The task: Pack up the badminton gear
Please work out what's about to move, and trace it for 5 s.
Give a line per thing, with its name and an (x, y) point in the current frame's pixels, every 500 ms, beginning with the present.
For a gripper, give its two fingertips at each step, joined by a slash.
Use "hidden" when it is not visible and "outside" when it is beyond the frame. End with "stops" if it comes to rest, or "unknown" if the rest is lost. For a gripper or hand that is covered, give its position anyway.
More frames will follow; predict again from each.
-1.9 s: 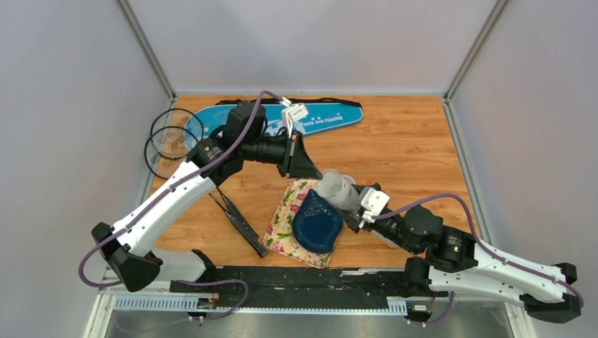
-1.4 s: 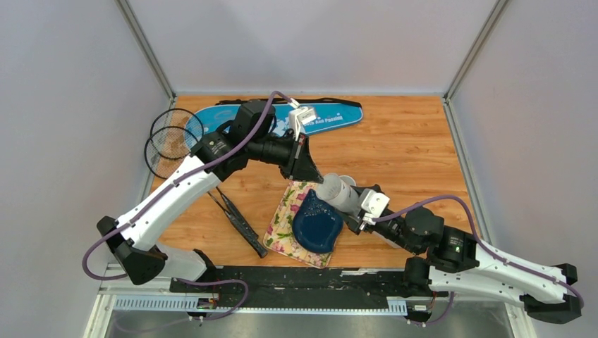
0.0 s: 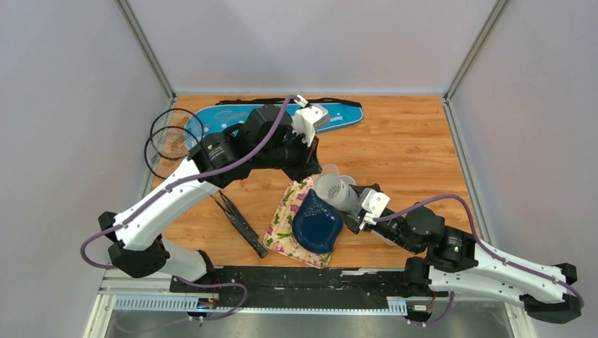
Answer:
robot's left gripper: (322, 171)/(322, 171) (326, 180)/(326, 180) (323, 178)/(323, 178) (324, 179)/(324, 179) (325, 175)/(328, 178) (325, 173)/(329, 177) (321, 168)/(328, 174) (320, 168)/(327, 174) (314, 155)/(327, 167) (311, 170)/(314, 189) (338, 179)/(339, 192)

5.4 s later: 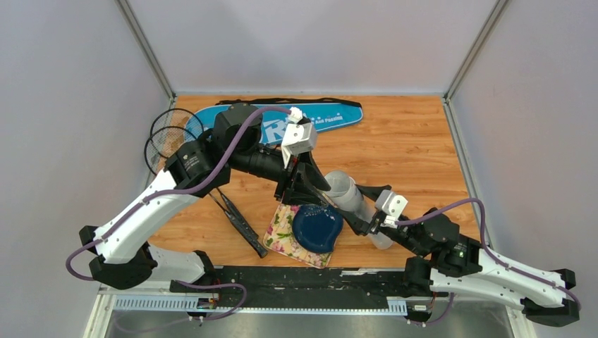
white shuttlecock tube: (360, 212) (360, 212) (360, 212) (361, 213) (363, 215) (364, 219) (365, 222) (366, 226) stops
clear plastic tube lid: (336, 183) (335, 183) (335, 183) (334, 183) (331, 181) (327, 179) (324, 182) (311, 180) (312, 187) (314, 188) (318, 188)
robot's left gripper: (330, 189)/(329, 203) (334, 191)/(333, 201) (334, 191)/(334, 198) (335, 196)/(335, 196) (330, 192)/(330, 192) (322, 164)/(322, 164) (317, 167)/(317, 167) (316, 170)/(315, 183) (321, 185)/(318, 196) stops

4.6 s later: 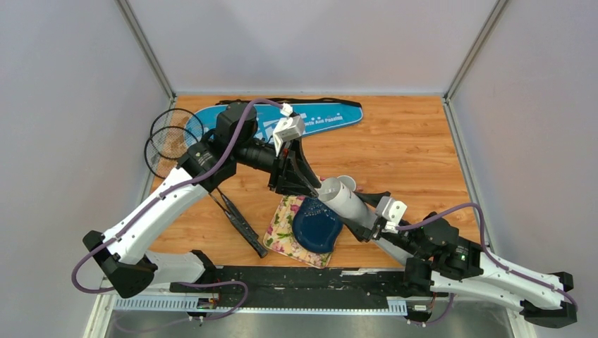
white shuttlecock tube: (368, 226) (368, 226) (368, 226) (368, 226) (368, 226) (367, 221) (363, 213) stops
clear plastic tube lid: (315, 188) (319, 188) (321, 188) (323, 189) (324, 188) (322, 179) (320, 167) (324, 171) (326, 174) (328, 177) (328, 180)
robot's left gripper: (321, 187)/(319, 195) (322, 188)/(320, 195) (322, 197)/(321, 199) (325, 198)/(324, 201) (327, 202)/(327, 202) (315, 181)/(315, 181) (323, 179)/(323, 179) (326, 183)/(326, 183) (328, 186)/(328, 186) (330, 190)/(330, 190) (331, 197)/(331, 197)
robot's right gripper: (337, 217)/(348, 197) (337, 217)/(348, 197) (336, 218)/(347, 197) (336, 217)/(347, 197) (336, 218)/(347, 198) (338, 213)/(350, 193) (332, 203)/(346, 184) stops

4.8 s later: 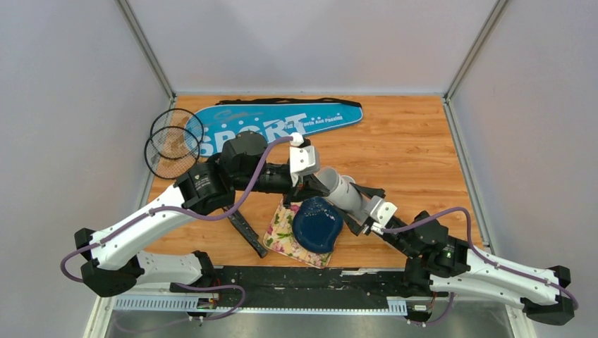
clear plastic tube lid: (327, 179) (329, 182) (329, 184) (330, 184) (332, 185) (333, 182) (332, 186) (333, 188) (334, 190) (334, 190) (332, 184)
robot's left gripper: (330, 194)/(330, 194) (334, 198)/(334, 198) (330, 197)/(330, 207) (329, 178)/(332, 204) (337, 178)/(340, 207) (338, 185)/(339, 203) (339, 186)/(340, 206) (343, 195)/(342, 214) (343, 190)/(343, 209) (342, 190)/(342, 205) (329, 166)/(336, 185)

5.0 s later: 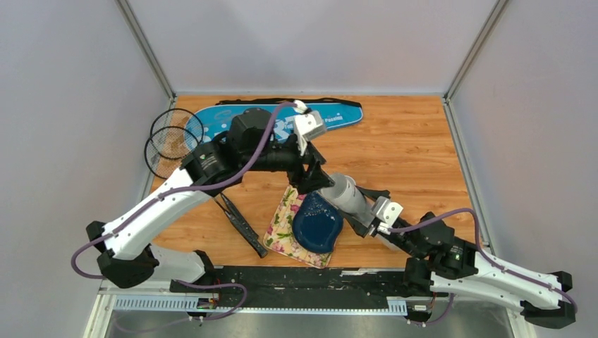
white shuttlecock tube: (362, 214) (395, 188) (418, 180) (423, 175) stops
clear plastic tube lid: (332, 184) (383, 126) (411, 125) stops
blue racket bag: (269, 126) (269, 126) (269, 126) (269, 126) (269, 126) (269, 126) (268, 126) (264, 124) (272, 105) (274, 112) (274, 117)
robot's left gripper: (326, 162)/(335, 182) (271, 148)/(292, 161) (243, 176)/(264, 182) (241, 187)/(256, 181) (250, 178)/(262, 168) (260, 174)/(268, 163) (261, 171)/(269, 161) (264, 161)/(271, 151) (287, 125)/(297, 115) (314, 119)/(330, 136) (315, 105)/(326, 121)
robot's right gripper: (338, 210)/(350, 191) (375, 155)/(396, 151) (410, 148)/(427, 146) (406, 150)/(422, 147) (400, 120)/(425, 119) (357, 101)/(372, 111) (354, 106)/(364, 114) (355, 109)/(355, 109) (363, 61)/(363, 61) (361, 71)/(361, 71) (362, 80)/(362, 80)

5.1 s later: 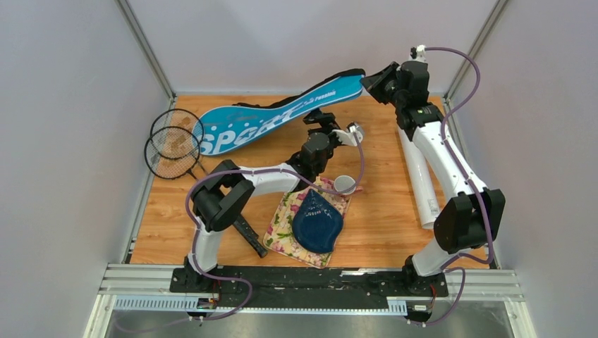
blue racket bag: (274, 117) (274, 122) (275, 124) (276, 128) (274, 130) (270, 124) (267, 121) (273, 127) (274, 129) (278, 132) (287, 138)
robot's left gripper: (318, 108)/(330, 124) (316, 107)/(333, 126) (322, 112)/(322, 112) (321, 119)/(321, 119) (319, 122)/(322, 126) (297, 132)/(315, 137) (265, 122)/(270, 106) (271, 117)/(272, 100) (287, 109)/(288, 100) (291, 102)/(291, 102) (294, 109)/(294, 109)
robot's right gripper: (362, 81)/(362, 81) (363, 85)/(363, 85) (362, 89)/(363, 90) (365, 77)/(380, 93) (344, 98)/(346, 99) (333, 83)/(334, 83) (321, 100)/(322, 98) (326, 108)/(327, 106) (325, 111)/(326, 109) (328, 112)/(329, 110) (330, 104)/(350, 89)

